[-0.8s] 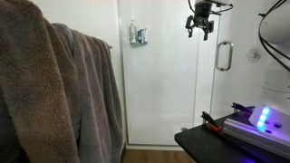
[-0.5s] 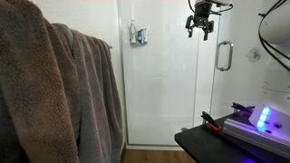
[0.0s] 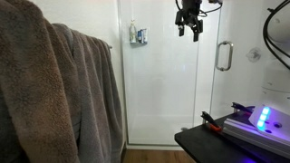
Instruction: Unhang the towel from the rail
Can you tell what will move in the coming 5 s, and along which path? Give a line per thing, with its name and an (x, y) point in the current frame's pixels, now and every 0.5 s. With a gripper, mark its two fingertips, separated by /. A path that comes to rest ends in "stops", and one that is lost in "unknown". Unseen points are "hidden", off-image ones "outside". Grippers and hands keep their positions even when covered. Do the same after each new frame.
gripper: (195, 42)/(182, 37) (190, 39)/(180, 31) (169, 51)/(158, 46) (149, 47)/(138, 42) (142, 49)/(131, 46) (123, 46)/(111, 38) (119, 42)/(108, 36) (117, 41)/(106, 35) (114, 53)/(103, 50) (109, 54)/(97, 52) (108, 57)/(100, 55)

